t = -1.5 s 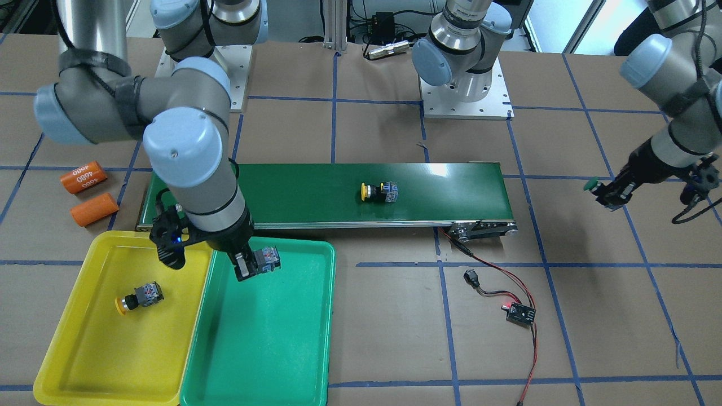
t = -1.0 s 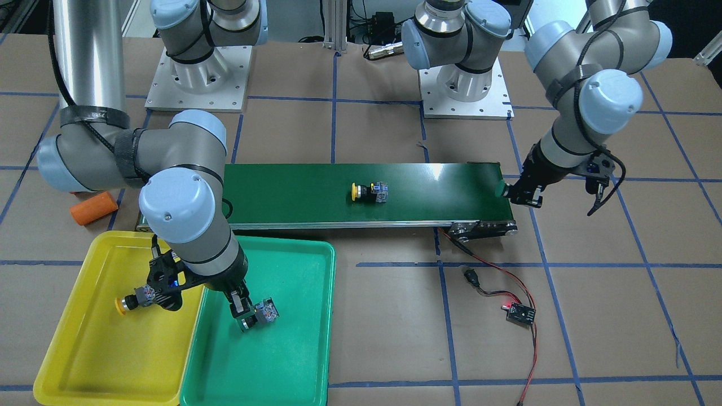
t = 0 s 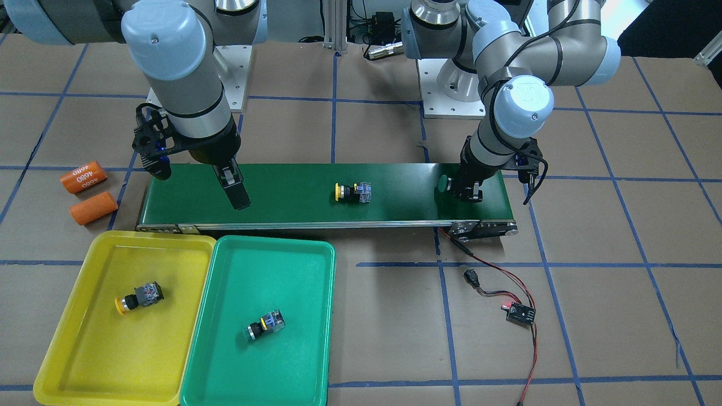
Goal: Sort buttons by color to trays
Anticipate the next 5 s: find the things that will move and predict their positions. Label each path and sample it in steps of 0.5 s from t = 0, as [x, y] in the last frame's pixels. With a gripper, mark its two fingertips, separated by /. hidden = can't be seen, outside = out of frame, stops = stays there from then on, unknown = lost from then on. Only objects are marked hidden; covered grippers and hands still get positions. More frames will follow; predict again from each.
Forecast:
yellow push button: [353, 193] [344, 193] [336, 193] [327, 193] [318, 193] [310, 196] [302, 199] [294, 202] [253, 234] [203, 274] [153, 314]
green push button: [458, 186] [450, 187] [442, 188] [433, 189] [424, 189] [416, 189] [407, 189] [399, 189] [391, 189] [384, 189] [377, 189]
robot's left gripper: [460, 178]/[460, 195] [460, 167]/[460, 203] [498, 149]/[474, 176] [545, 153]/[496, 163] [541, 153]/[491, 160] [534, 142]/[484, 145] [539, 149]/[487, 148] [533, 150]/[482, 150] [527, 159]/[477, 161] [520, 173]/[470, 174] [513, 172]/[462, 172]
robot's right gripper: [243, 207]/[228, 169] [245, 199]/[229, 162] [252, 196]/[237, 159] [275, 194]/[260, 159] [292, 205]/[277, 171] [298, 208]/[283, 175] [297, 208]/[285, 181] [290, 211]/[284, 199] [235, 241]/[230, 229] [156, 292]/[149, 280] [154, 318]/[138, 293]

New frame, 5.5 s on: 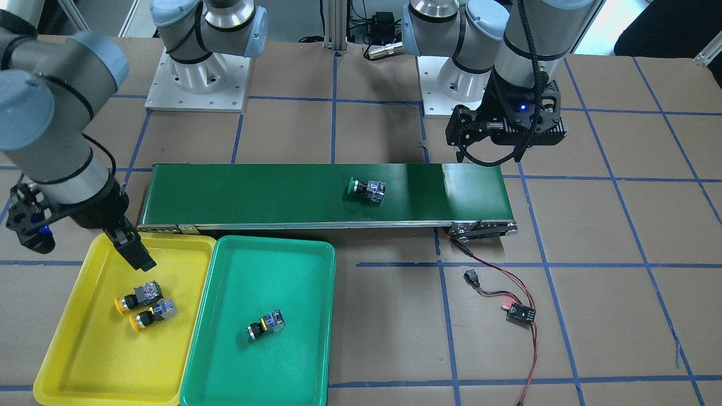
green push button: [367, 189] [358, 189] [350, 189] [343, 189] [335, 189] [327, 190] [320, 190] [312, 190] [304, 191] [296, 191] [289, 192]
robot's left gripper: [513, 158]/[461, 158] [508, 164]/[456, 163] [508, 164]/[455, 161] [500, 165]/[448, 158] [499, 148]/[446, 140] [517, 148]/[463, 144] [507, 147]/[454, 141] [502, 149]/[450, 143] [506, 150]/[453, 144] stops
robot's right gripper: [151, 267]/[131, 233] [175, 192]/[162, 157] [219, 179]/[205, 145] [225, 181]/[211, 146] [229, 185]/[221, 148] [242, 192]/[233, 156] [260, 193]/[248, 159] [271, 193]/[258, 160] [280, 197]/[268, 164] stops

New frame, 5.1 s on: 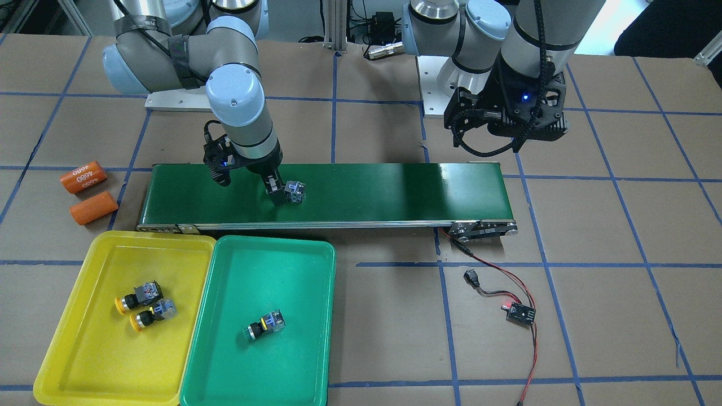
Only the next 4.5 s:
green push button: [287, 192] [280, 192] [261, 222] [242, 265] [249, 292] stops
robot's right gripper: [280, 199]/[269, 167] [275, 196]/[269, 182] [251, 218]/[246, 203] [233, 281]/[227, 264] [242, 305]/[229, 271] [222, 247]/[201, 210] [215, 141]/[173, 118] [223, 103]/[171, 94] [225, 106]/[172, 103] [219, 108]/[165, 108]

